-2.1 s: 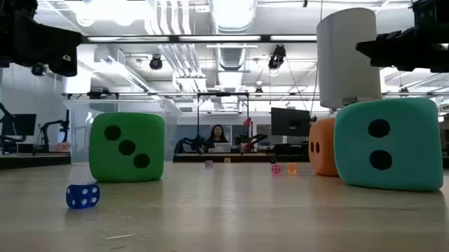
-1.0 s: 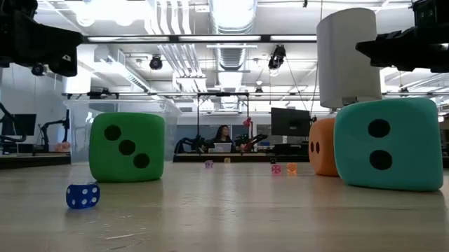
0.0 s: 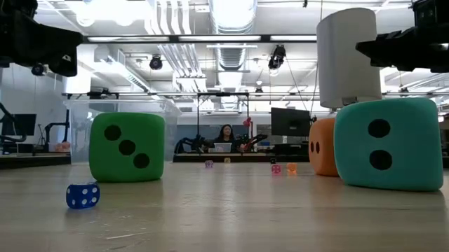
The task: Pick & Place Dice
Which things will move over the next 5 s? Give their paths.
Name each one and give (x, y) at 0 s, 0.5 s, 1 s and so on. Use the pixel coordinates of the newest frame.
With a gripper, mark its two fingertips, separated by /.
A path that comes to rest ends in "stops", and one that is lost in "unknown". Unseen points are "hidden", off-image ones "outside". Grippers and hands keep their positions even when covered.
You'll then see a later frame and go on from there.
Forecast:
robot's left gripper: (80, 35)/(78, 35) (80, 36)/(79, 35) (80, 36)/(79, 35) (80, 32)/(79, 32) outside outside outside outside outside outside (146, 10)/(146, 10)
robot's right gripper: (357, 47)/(357, 47) (365, 2)/(365, 2) outside outside outside outside outside outside outside stops

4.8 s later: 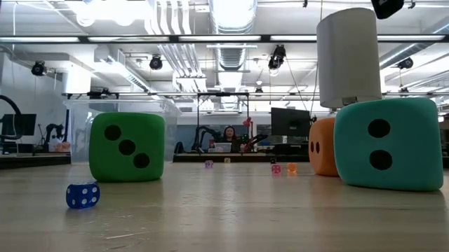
robot's left gripper: outside (149, 45)/(149, 45) (143, 66)/(145, 63) (137, 92)/(144, 72) (132, 109)/(137, 90) (133, 124)/(133, 110) (138, 112)/(134, 98) (138, 121)/(128, 110) (140, 119)/(130, 105) (139, 118)/(126, 105) (135, 125)/(122, 114)

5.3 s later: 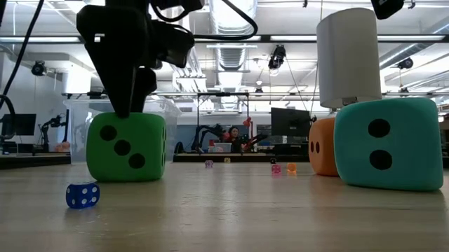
large green foam die: (126, 147) (126, 147) (126, 147) (130, 146) (137, 131) (176, 132) (208, 138) (186, 146) stops
robot's left gripper: (135, 130)/(123, 119) (134, 131)/(125, 121) (134, 131)/(127, 122) (133, 127)/(131, 118) (132, 116)/(138, 103) (135, 84)/(152, 64) (144, 76)/(159, 57) (157, 93)/(187, 66) (181, 102)/(193, 80) (187, 117)/(185, 103) (192, 117)/(190, 102)

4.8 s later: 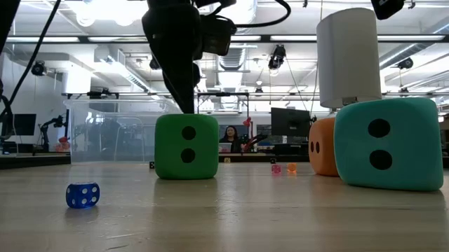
robot's left gripper: (192, 117)/(189, 103) (191, 123)/(189, 111) (189, 121)/(186, 106) (186, 119)/(184, 105) (185, 120)/(191, 105) (184, 126)/(193, 112) (183, 132)/(196, 118) (182, 132)/(194, 121) (179, 133)/(190, 124) (178, 135)/(189, 127) (180, 127)/(191, 117)

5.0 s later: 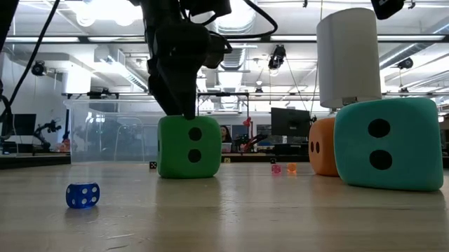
robot's left gripper: (180, 127)/(191, 117) (183, 126)/(195, 115) (180, 131)/(193, 122) (179, 133)/(192, 125) (181, 133)/(195, 125) (185, 133)/(198, 124) (184, 133)/(198, 123) (184, 133)/(198, 123) (185, 132)/(199, 124) (186, 132)/(200, 123) (189, 131)/(204, 122)

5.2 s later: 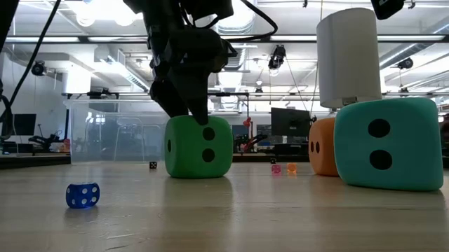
large green foam die: (199, 147) (199, 147) (197, 147) (196, 147) (196, 141) (195, 134) (189, 83) (163, 58) (132, 68) (107, 79) (105, 92)
robot's left gripper: (189, 131)/(204, 122) (189, 131)/(203, 122) (188, 132)/(205, 121) (182, 139)/(204, 130) (183, 138)/(203, 130) (183, 123)/(204, 112) (174, 77)/(198, 60) (147, 54)/(172, 44) (104, 57)/(131, 57) (92, 73)/(120, 77) (93, 83)/(122, 87)

